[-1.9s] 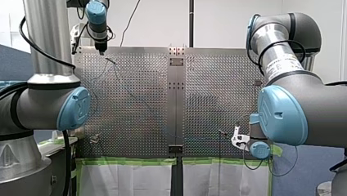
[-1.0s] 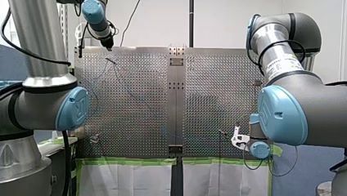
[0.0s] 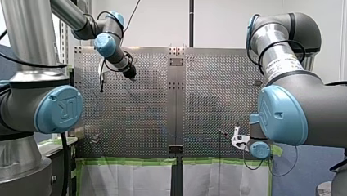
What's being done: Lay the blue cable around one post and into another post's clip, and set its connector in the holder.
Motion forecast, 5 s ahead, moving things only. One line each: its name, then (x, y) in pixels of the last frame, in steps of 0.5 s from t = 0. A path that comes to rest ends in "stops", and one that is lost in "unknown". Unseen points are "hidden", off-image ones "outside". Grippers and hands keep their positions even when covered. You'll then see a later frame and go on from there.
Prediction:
robot's left gripper: (134, 74) (137, 95) (148, 100) (167, 103) (176, 113) (171, 122) (175, 126) (177, 124) (179, 131) (185, 138) (185, 135)

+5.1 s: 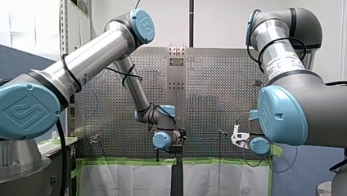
robot's left gripper: (184, 134) (182, 138) (185, 141) (185, 139) (185, 139) (188, 139) (188, 139) (189, 138) stops

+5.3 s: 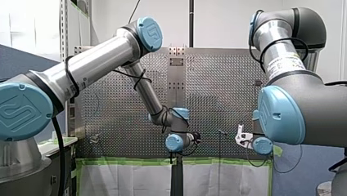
blue cable: (151, 108) (154, 109) (155, 109) (156, 109) (157, 109) stops
robot's left gripper: (199, 138) (204, 142) (206, 138) (206, 140) (202, 139) (206, 137) (212, 142) (213, 139) (211, 138) stops
robot's right gripper: (256, 139) (260, 139) (264, 139) (262, 137) (263, 136) (268, 137) (271, 137) (273, 135) (273, 134) (271, 132) (269, 132)

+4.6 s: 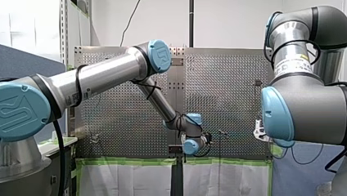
robot's left gripper: (210, 137) (211, 138) (212, 144) (210, 144) (212, 141) (211, 140) (211, 140) (211, 139) (208, 138) stops

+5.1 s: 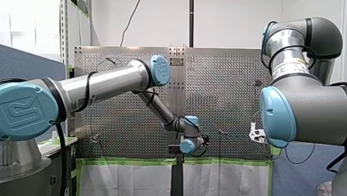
robot's left gripper: (208, 139) (211, 136) (214, 143) (219, 137) (218, 137) (218, 137) (218, 137) (218, 132) (217, 119) (205, 106) (199, 94)

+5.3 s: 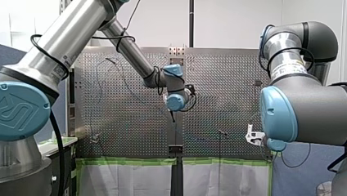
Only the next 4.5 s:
robot's left gripper: (192, 90) (184, 83) (175, 79) (170, 86) (164, 111) (158, 118) (146, 124) stops
robot's right gripper: (260, 137) (260, 137) (259, 137) (259, 137) (258, 137) (258, 137) (258, 137) (257, 137) (259, 135) (257, 126)

